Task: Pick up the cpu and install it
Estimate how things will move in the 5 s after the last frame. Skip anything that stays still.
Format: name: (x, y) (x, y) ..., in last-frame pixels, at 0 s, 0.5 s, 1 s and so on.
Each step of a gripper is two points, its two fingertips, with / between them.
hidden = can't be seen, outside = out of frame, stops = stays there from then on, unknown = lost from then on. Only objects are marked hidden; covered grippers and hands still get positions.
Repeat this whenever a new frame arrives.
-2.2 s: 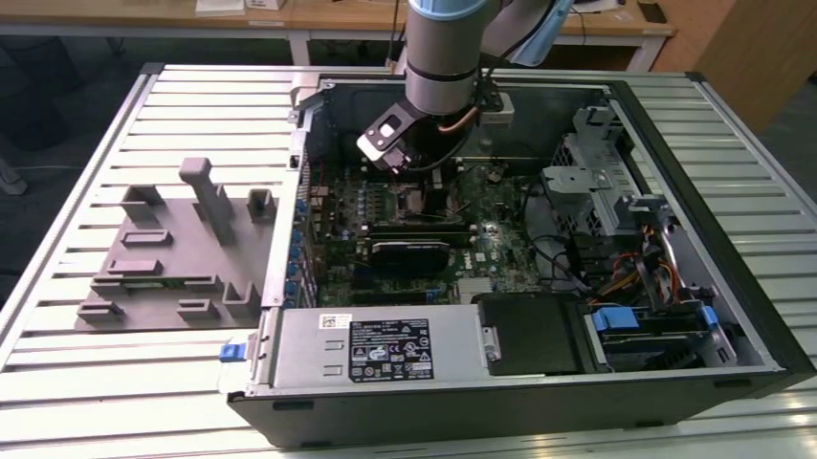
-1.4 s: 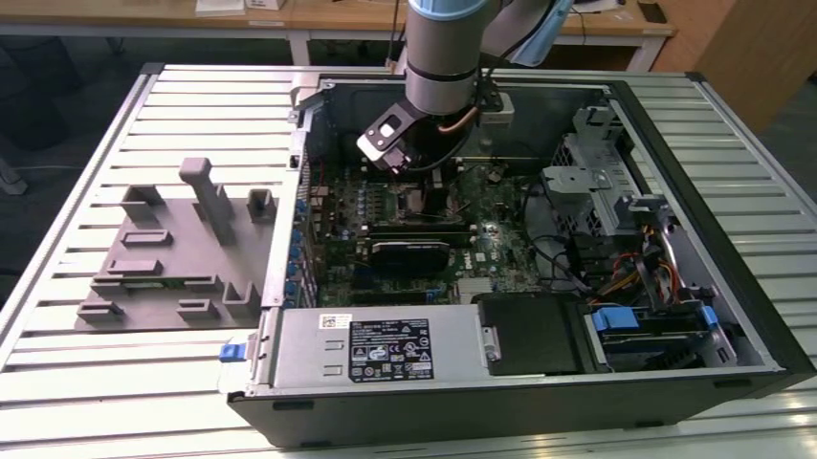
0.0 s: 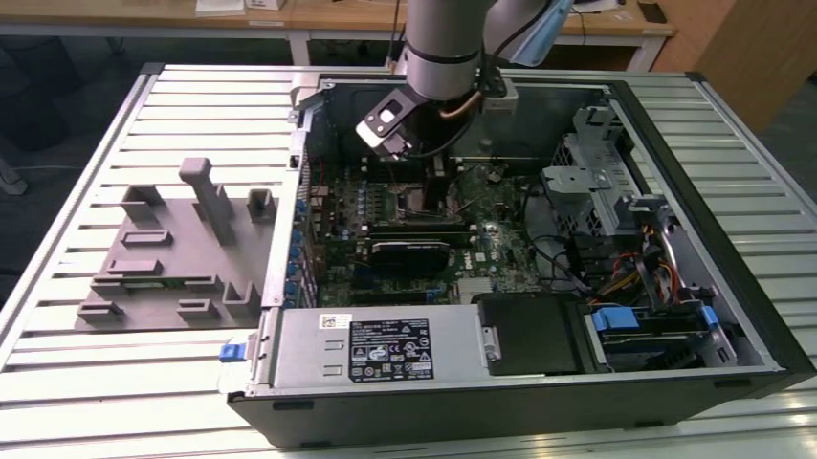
gripper: (429, 210)/(426, 183) (430, 202)/(427, 176) (432, 195)/(428, 168) (433, 188)/(430, 161) (434, 185)/(430, 158) (434, 185)/(430, 158) (433, 182)/(431, 162) (432, 176)/(431, 169) stops

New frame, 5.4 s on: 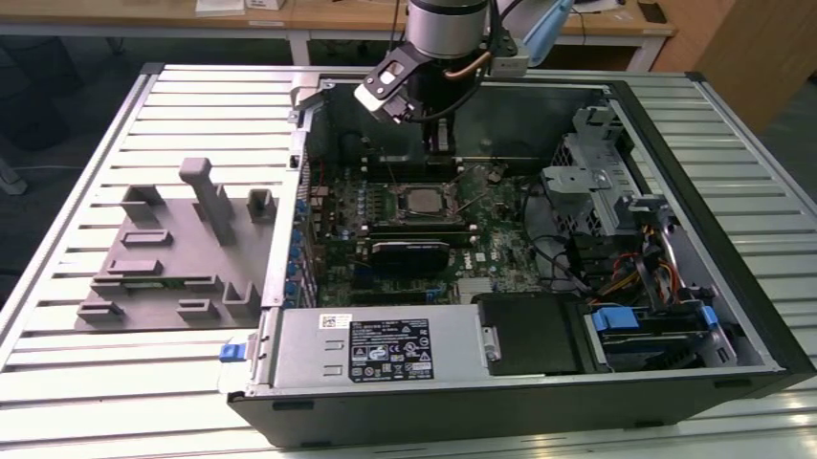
gripper: (433, 173)/(432, 173) (433, 173)/(433, 173) (433, 173)/(433, 173) (435, 173)/(435, 172) (440, 173)/(440, 172) (447, 173)/(447, 172) (454, 172)/(454, 172) (462, 172)/(462, 172) (470, 172)/(470, 172) (477, 172)/(477, 172) (485, 172)/(485, 171)

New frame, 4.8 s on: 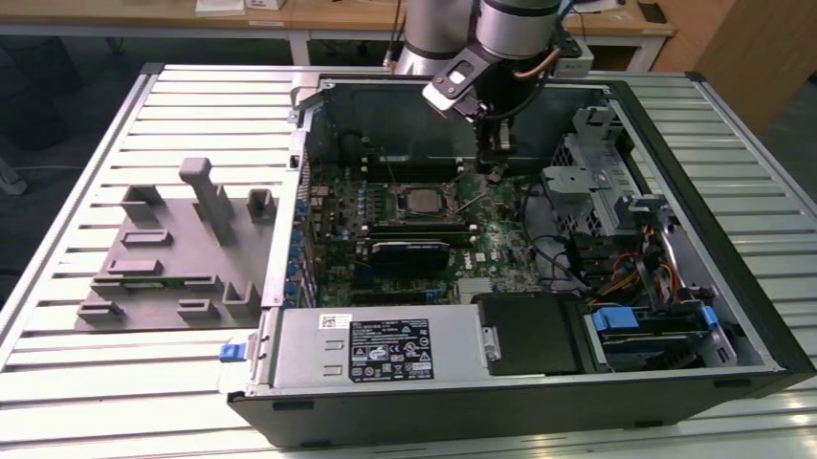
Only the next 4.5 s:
gripper: (482, 172)/(482, 171) (489, 172)/(489, 171) (494, 172)/(494, 171) (497, 172)/(497, 172) (498, 175)/(498, 175) (497, 180)/(497, 179) (497, 181)/(497, 180) (494, 181)/(494, 180) (488, 181)/(488, 180) (482, 181)/(482, 181)

